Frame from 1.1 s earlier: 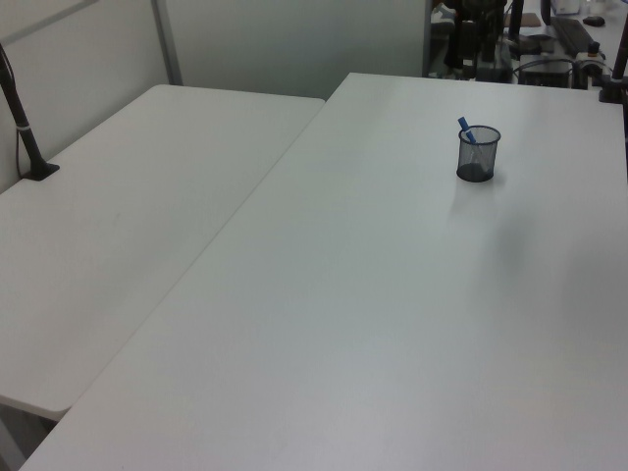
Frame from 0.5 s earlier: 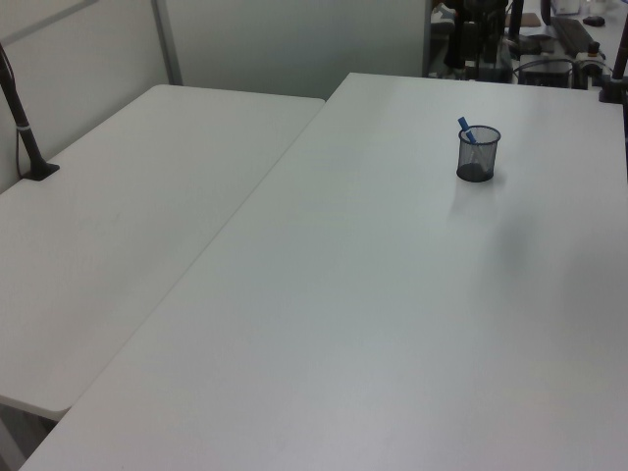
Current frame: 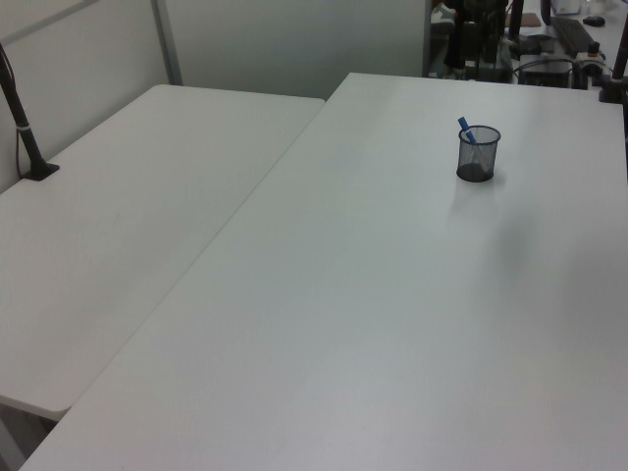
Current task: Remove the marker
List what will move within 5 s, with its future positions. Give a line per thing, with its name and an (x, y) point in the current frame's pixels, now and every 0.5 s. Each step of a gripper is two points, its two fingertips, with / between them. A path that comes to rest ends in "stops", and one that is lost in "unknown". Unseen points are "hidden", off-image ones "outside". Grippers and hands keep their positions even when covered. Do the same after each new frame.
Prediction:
blue and white marker: (475, 145) (475, 145) (475, 145) (475, 145) (475, 145) (475, 145) (475, 145) (475, 145) (475, 145) (473, 139) (468, 108)
gripper: (489, 64)/(472, 79) (488, 65)/(471, 81) (485, 64)/(467, 79) (472, 82)/(455, 95) (472, 99)/(458, 111) (471, 107)/(461, 118) (466, 112)/(458, 123) (462, 120)/(457, 127) (461, 121)/(458, 126) (461, 121)/(458, 124) (457, 83)/(454, 86)

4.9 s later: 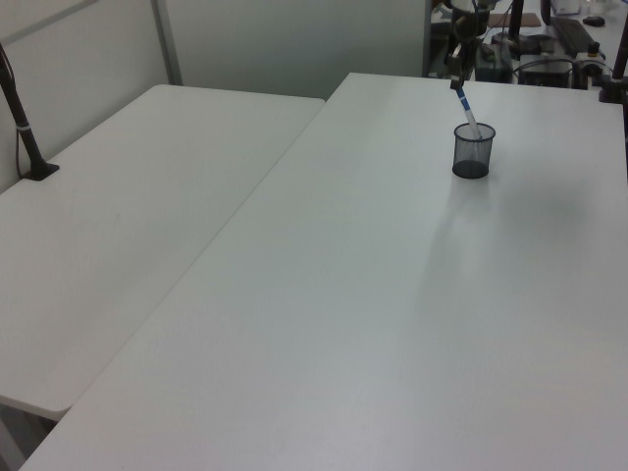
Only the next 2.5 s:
blue and white marker: (468, 112) (471, 83) (471, 113) (469, 184) (476, 224) (466, 240)
gripper: (458, 87)/(455, 90) (462, 48)/(460, 50) (448, 78)/(446, 80) (439, 156)/(439, 159) (448, 207)/(448, 211) (418, 227)/(414, 240)

